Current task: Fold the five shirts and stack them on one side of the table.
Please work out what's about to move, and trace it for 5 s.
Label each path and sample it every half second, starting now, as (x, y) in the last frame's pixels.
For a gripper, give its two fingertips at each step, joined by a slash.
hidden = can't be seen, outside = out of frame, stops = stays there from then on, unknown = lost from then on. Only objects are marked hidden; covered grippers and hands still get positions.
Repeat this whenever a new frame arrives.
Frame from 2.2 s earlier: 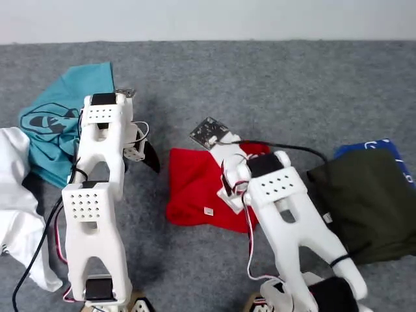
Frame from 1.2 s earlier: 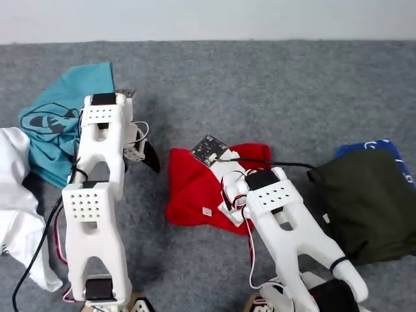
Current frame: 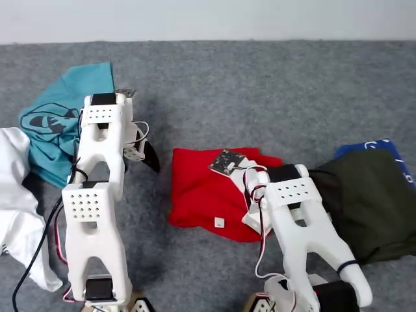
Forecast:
red shirt: (226, 192) (226, 192) (226, 193) (226, 194) (226, 194) (225, 192) (225, 192) (224, 191) (221, 188) (238, 178) (267, 171)
left gripper: (126, 172)/(159, 173) (133, 166)/(167, 168) (141, 177)/(176, 182) (149, 188)/(185, 195) (156, 177)/(191, 185) (157, 157)/(192, 162) (144, 152)/(179, 154) (130, 147)/(167, 146) (128, 149)/(164, 149) (128, 150)/(164, 150) (128, 155)/(165, 155)
right gripper: (259, 213)/(266, 211) (276, 183)/(282, 181) (269, 168)/(276, 166) (263, 152)/(270, 150) (260, 153)/(267, 151) (258, 162)/(265, 160) (251, 164)/(261, 161) (244, 166)/(258, 162) (237, 166)/(245, 164) (259, 151)/(265, 149) (290, 140)/(296, 139)

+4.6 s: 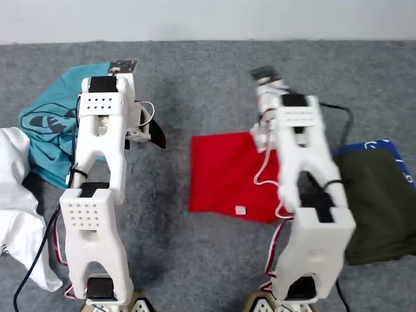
red shirt: (243, 175) (273, 169) (311, 171) (351, 184) (367, 194) (374, 197) stops
left gripper: (128, 150)/(164, 150) (128, 157)/(165, 156) (129, 161)/(166, 161) (129, 162)/(166, 161) (129, 162)/(166, 162) (129, 162)/(166, 162) (129, 162)/(166, 162) (129, 162)/(166, 162) (107, 149)/(146, 144) (21, 191)/(53, 168) (0, 228)/(10, 204)
right gripper: (265, 148)/(271, 146) (296, 138)/(302, 137) (342, 139)/(347, 140) (395, 161)/(399, 165) (413, 179)/(415, 183) outside (406, 181)/(415, 191) (380, 185)/(392, 194) (371, 176)/(381, 181) (358, 190)/(366, 193) (347, 191)/(355, 194)

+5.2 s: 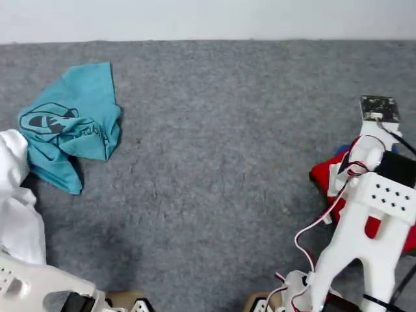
white printed shirt: (17, 211) (96, 195) (175, 179) (237, 170) (208, 177) (200, 178) (194, 172) (187, 176) (187, 183) (187, 185) (187, 186)
left gripper: outside outside outside (239, 130)/(244, 133) (175, 123)/(180, 126) (173, 125)/(177, 127) (186, 120)/(191, 123) (185, 133)/(190, 137) (188, 147)/(193, 151) (188, 153)/(192, 157) (187, 158)/(192, 161)
right gripper: (342, 189)/(350, 191) (342, 189)/(350, 191) (342, 189)/(350, 191) (342, 189)/(350, 191) (340, 191)/(348, 193) (329, 189)/(340, 190) (296, 189)/(316, 185) (262, 190)/(288, 180) (233, 185)/(258, 172) (214, 178)/(238, 165) (214, 172)/(239, 159)

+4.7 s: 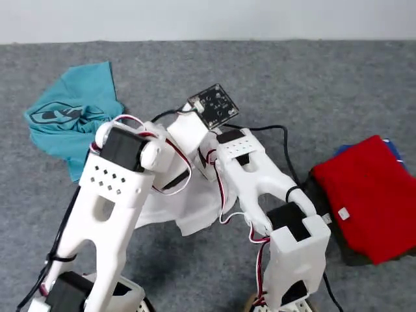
white printed shirt: (187, 186) (187, 186) (187, 187) (187, 187) (187, 187) (203, 171) (209, 177) (215, 183) (220, 189) stops
left gripper: (187, 156)/(192, 159) (187, 159)/(191, 162) (187, 161)/(191, 164) (187, 161)/(191, 164) (186, 168)/(190, 172) (183, 179)/(187, 182) (181, 171)/(186, 174) (179, 163)/(185, 166) (177, 155)/(183, 158) (169, 156)/(181, 162) (161, 157)/(179, 166)
right gripper: (210, 175)/(234, 162) (217, 169)/(242, 157) (219, 163)/(243, 152) (201, 159)/(221, 147) (205, 157)/(211, 153) (262, 132)/(268, 129) (276, 143)/(282, 140) (290, 154)/(296, 151) (304, 165)/(310, 162) (302, 167)/(309, 164) (301, 169)/(308, 166)

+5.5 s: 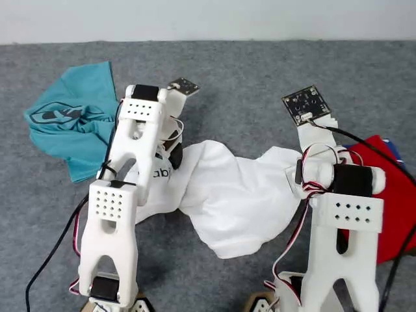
white printed shirt: (218, 191) (219, 191) (226, 168) (237, 131) (244, 117) (241, 169) (245, 174) (229, 163) (219, 163) (221, 173) (222, 183)
left gripper: (153, 159)/(176, 170) (170, 155)/(180, 160) (159, 132)/(165, 135) (130, 96)/(136, 99) (95, 80)/(102, 83) (70, 122)/(77, 125) (95, 124)/(102, 126) (117, 114)/(124, 117) (123, 103)/(130, 106) (122, 120)/(128, 122) (120, 136)/(127, 138)
right gripper: (300, 170)/(307, 168) (300, 170)/(307, 168) (314, 139)/(322, 137) (338, 88)/(348, 86) (370, 69)/(381, 67) (404, 123)/(413, 121) (379, 93)/(393, 92) (323, 65)/(331, 64) (294, 58)/(302, 57) (294, 87)/(302, 86) (294, 117)/(302, 115)

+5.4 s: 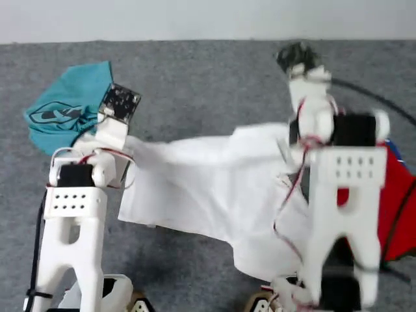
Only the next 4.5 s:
white printed shirt: (224, 192) (227, 203) (227, 204) (227, 205) (227, 205) (227, 205) (227, 205) (227, 205) (227, 204) (224, 197)
left gripper: (119, 149)/(125, 151) (119, 177)/(127, 180) (118, 190)/(132, 195) (116, 203)/(137, 211) (109, 208)/(129, 218) (105, 215)/(125, 224) (110, 216)/(130, 225) (119, 218)/(132, 224) (121, 214)/(128, 217) (109, 168)/(115, 171)
right gripper: (294, 140)/(302, 138) (292, 207)/(299, 204) (290, 216)/(298, 212) (289, 225)/(296, 221) (289, 225)/(296, 221) (289, 225)/(296, 221) (289, 225)/(296, 221) (289, 226)/(296, 222) (289, 226)/(296, 222) (291, 179)/(298, 175)

